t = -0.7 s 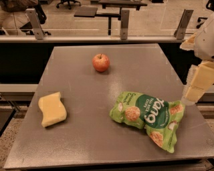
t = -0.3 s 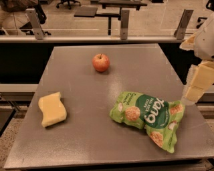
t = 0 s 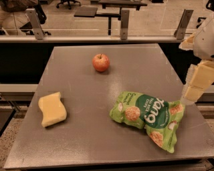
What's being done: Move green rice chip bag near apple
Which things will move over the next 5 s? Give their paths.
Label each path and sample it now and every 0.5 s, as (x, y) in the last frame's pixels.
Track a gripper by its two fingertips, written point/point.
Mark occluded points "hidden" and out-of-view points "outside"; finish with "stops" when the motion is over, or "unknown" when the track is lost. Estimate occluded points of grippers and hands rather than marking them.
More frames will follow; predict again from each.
green rice chip bag: (149, 117) (149, 117) (149, 117) (149, 117) (149, 117) (148, 115) (145, 109) (145, 102) (145, 95) (145, 82) (142, 76)
robot gripper: (187, 102)/(180, 47) (169, 116)/(161, 64) (159, 125)/(152, 73) (154, 130)/(147, 79) (149, 135)/(142, 84) (149, 130)/(142, 86) (147, 122)/(142, 92) (146, 110)/(142, 89) (146, 99)/(143, 85) (146, 86)/(144, 73) (143, 79)/(141, 67)

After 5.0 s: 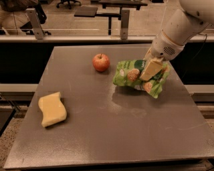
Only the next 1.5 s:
green rice chip bag: (142, 76) (138, 73) (137, 72) (136, 72)
robot gripper: (143, 79)/(141, 67) (139, 76)/(137, 65) (137, 75)/(136, 64) (136, 75)/(135, 64)

